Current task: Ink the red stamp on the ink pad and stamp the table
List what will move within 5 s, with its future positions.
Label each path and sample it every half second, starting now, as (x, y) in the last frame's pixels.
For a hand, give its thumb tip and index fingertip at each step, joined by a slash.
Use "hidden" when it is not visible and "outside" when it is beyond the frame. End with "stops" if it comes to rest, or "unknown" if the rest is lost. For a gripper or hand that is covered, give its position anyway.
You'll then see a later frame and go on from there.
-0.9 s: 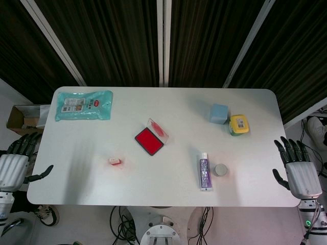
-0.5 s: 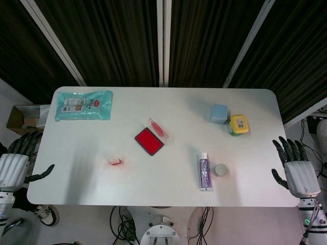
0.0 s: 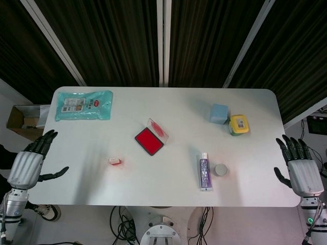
small red and white stamp: (115, 161) (115, 161) (115, 161) (115, 161) (115, 161) (115, 161) (115, 161) (113, 162) (116, 158) (126, 149) (144, 138)
left robot hand: (68, 167)/(57, 133) (90, 173)/(95, 145) (111, 174)/(118, 150) (111, 170)/(117, 148) (114, 168)/(118, 152) (117, 166)/(119, 155) (116, 164)/(118, 157) (115, 164)/(117, 158) (118, 161)/(119, 154) (128, 152)/(129, 145) (146, 141)/(147, 134)
right robot hand: (275, 168)/(276, 138) (274, 168)/(275, 139) (276, 169)/(276, 139) (278, 169)/(279, 140) (278, 170)/(279, 141) (278, 170)/(279, 141) (278, 170)/(280, 141) (277, 170)/(279, 141) (278, 170)/(280, 141) (279, 170)/(281, 141) (281, 170)/(283, 141)

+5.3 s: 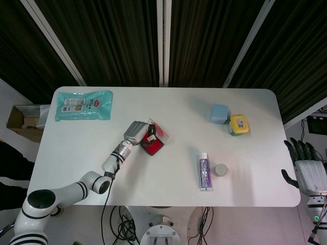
small red and white stamp: (151, 138) (152, 140) (152, 139) (134, 146) (116, 155) (113, 159) (112, 160) (113, 160) (114, 162) stops
left robot hand: (154, 141)/(154, 134) (155, 143)/(155, 136) (155, 141)/(155, 134) (137, 148)/(137, 141) (119, 157)/(119, 151) (116, 161)/(115, 155) (115, 162)/(116, 155) (115, 162)/(120, 150) (116, 163)/(121, 150) (114, 165)/(120, 152) (109, 165)/(114, 150)
right robot hand: (283, 170)/(285, 141) (282, 171)/(284, 142) (282, 171)/(283, 142) (277, 169)/(278, 140) (274, 168)/(275, 139) (276, 169)/(278, 139) stops

